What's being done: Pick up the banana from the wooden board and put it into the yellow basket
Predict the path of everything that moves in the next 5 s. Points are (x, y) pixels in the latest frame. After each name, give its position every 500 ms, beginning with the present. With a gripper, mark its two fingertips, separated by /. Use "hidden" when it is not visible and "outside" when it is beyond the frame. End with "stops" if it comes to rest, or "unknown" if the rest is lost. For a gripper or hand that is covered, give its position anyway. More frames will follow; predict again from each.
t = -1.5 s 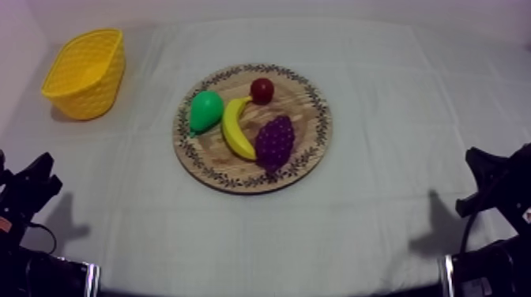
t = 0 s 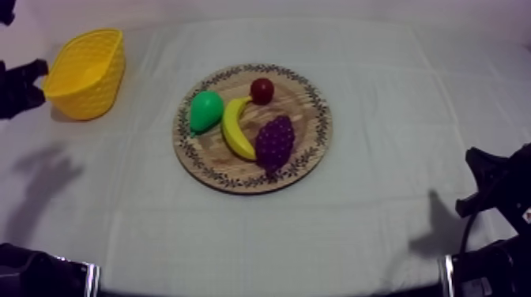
yellow banana: (235, 129) (235, 129) (235, 129) (235, 129) (235, 129) (235, 129) (237, 127) (240, 124) (230, 116) (174, 89) (118, 61)
robot's left gripper: (41, 99)/(41, 99) (67, 43)/(67, 43) (146, 29)/(146, 29) (218, 44)/(224, 43) (198, 62)/(235, 56) (211, 114)/(243, 114) (220, 128)/(251, 129) (223, 135)/(244, 136) (231, 112)/(252, 111) (184, 57)/(207, 53) (105, 53)/(123, 47)

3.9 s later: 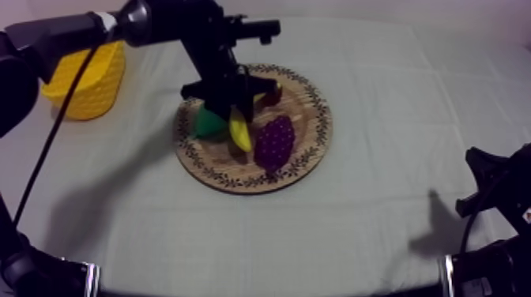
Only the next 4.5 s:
yellow banana: (241, 122) (185, 94) (129, 66) (83, 49) (80, 70) (82, 81) stops
green pear: (212, 118) (212, 117) (213, 116) (215, 119) (220, 129) (216, 121) (217, 124) (220, 131) (218, 122) (216, 119)
red cherry: (270, 93) (268, 94) (266, 96) (266, 95) (264, 96) (256, 105) (259, 103) (266, 94) (264, 95) (257, 103)
robot's left gripper: (230, 121)/(250, 121) (201, 65)/(224, 62) (118, 55)/(137, 49) (71, 54)/(88, 47) (66, 64)/(89, 54) (66, 57)/(69, 54) (68, 90)/(68, 90) (70, 149)/(70, 149) (69, 169)/(69, 169) (60, 163)/(60, 163)

